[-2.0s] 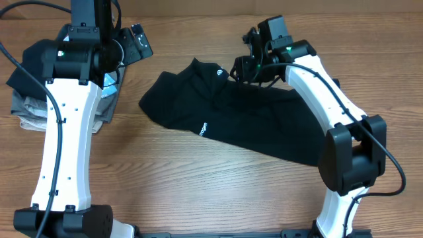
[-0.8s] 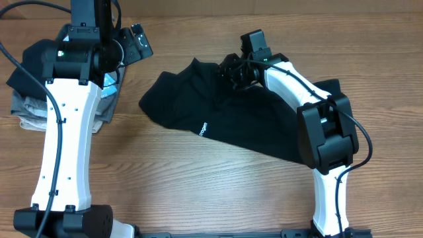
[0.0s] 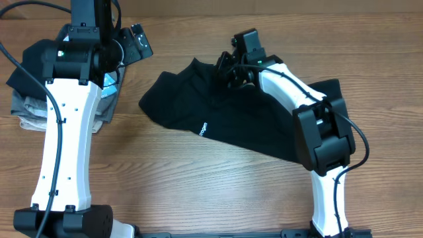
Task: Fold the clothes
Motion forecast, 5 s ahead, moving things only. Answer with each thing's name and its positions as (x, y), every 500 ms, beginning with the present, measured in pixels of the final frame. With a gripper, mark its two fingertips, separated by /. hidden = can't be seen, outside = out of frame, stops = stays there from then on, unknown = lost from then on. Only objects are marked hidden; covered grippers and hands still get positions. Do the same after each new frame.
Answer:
robot's right gripper: (212, 72)/(213, 73) (197, 84)/(197, 84) (180, 103)/(180, 103) (182, 113)/(182, 113) (183, 113)/(183, 113) (171, 119)/(184, 118) (236, 85)/(256, 90) (323, 63)/(339, 71) (320, 77)/(335, 83) (319, 82)/(333, 86) (327, 86)/(327, 86)

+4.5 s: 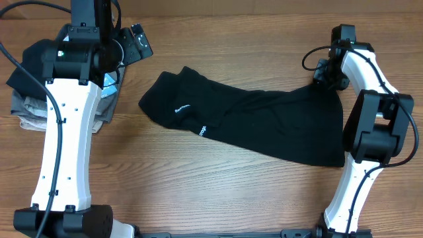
robot's left gripper: (109, 57)/(144, 42) (109, 57)/(144, 42) (109, 57)/(144, 42) (109, 57)/(144, 42) (111, 70)/(147, 58) (154, 110)/(181, 109) (165, 119)/(188, 123) (176, 112)/(196, 117) (178, 119)/(180, 119) (174, 113)/(174, 113) (171, 94)/(171, 94)
robot's right gripper: (319, 82)/(333, 86) (327, 86)/(327, 86) (331, 90)/(331, 90) (330, 107)/(330, 107) (337, 112)/(337, 112) (333, 121)/(333, 121) stops

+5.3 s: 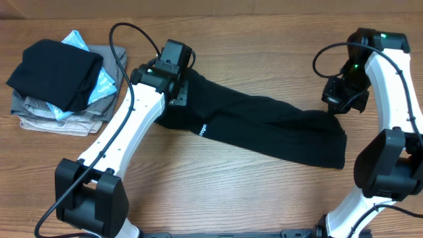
robot's left gripper: (167, 93)/(167, 93) (158, 97)/(158, 97) (157, 103)/(157, 103) (158, 107)/(158, 107) (157, 107)/(159, 107) (161, 101)/(165, 101) (172, 103)/(174, 103) (177, 102)/(179, 102) stops
robot's right gripper: (328, 114)/(328, 114) (332, 120)/(332, 120) (328, 147)/(328, 147) (317, 156)/(337, 164) (327, 143)/(337, 148) (329, 144)/(337, 150) (331, 140)/(338, 146) (333, 141)/(339, 146) (337, 142)/(338, 142) (337, 130)/(343, 134) (331, 142)/(336, 146)

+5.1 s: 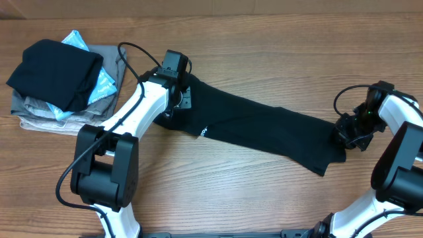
robot's left gripper: (177, 103)/(179, 103) (176, 103)/(180, 103) (176, 103)/(180, 103) (176, 103)/(180, 103) (176, 103)/(180, 103) (176, 103)/(180, 103) (170, 95)/(176, 95) (159, 83)/(163, 82) (170, 100)/(171, 100) (161, 78)/(169, 76) (127, 76)/(160, 66)
robot's right gripper: (332, 143)/(335, 145) (334, 140)/(337, 142) (330, 143)/(338, 150) (332, 148)/(332, 148) (340, 130)/(340, 130) (343, 122)/(343, 123) (334, 126)/(348, 136) (319, 135)/(319, 135) (318, 151)/(318, 151) (323, 131)/(335, 140) (336, 139)/(354, 151)

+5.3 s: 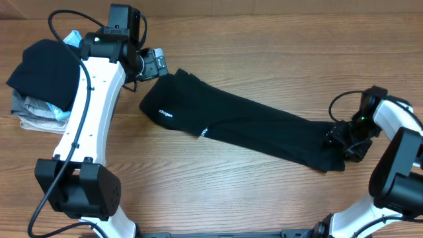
black T-shirt with white lettering: (243, 122) (255, 124) (267, 126) (263, 125) (252, 123) stops
robot's right gripper: (325, 146)/(343, 159) (343, 154)/(343, 155) (378, 139)/(378, 139) (321, 122)/(322, 123) (283, 117)/(284, 118) (260, 117)/(276, 123) (286, 125)/(288, 125) (259, 138)/(259, 138) (275, 129)/(275, 129) (315, 129)/(328, 136) (306, 135)/(318, 142)

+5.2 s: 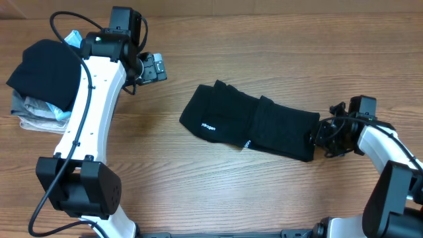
black T-shirt with white lettering: (250, 122) (258, 124) (303, 126) (286, 124) (280, 126) stops
robot's right gripper: (304, 137)/(316, 143) (321, 139)/(322, 139) (353, 114)/(353, 114) (307, 105)/(308, 106) (267, 106)/(268, 106) (254, 98)/(269, 104) (281, 118)/(281, 118) (271, 145)/(271, 145) (292, 104)/(292, 104) (311, 105)/(311, 105) (314, 105)/(314, 106)

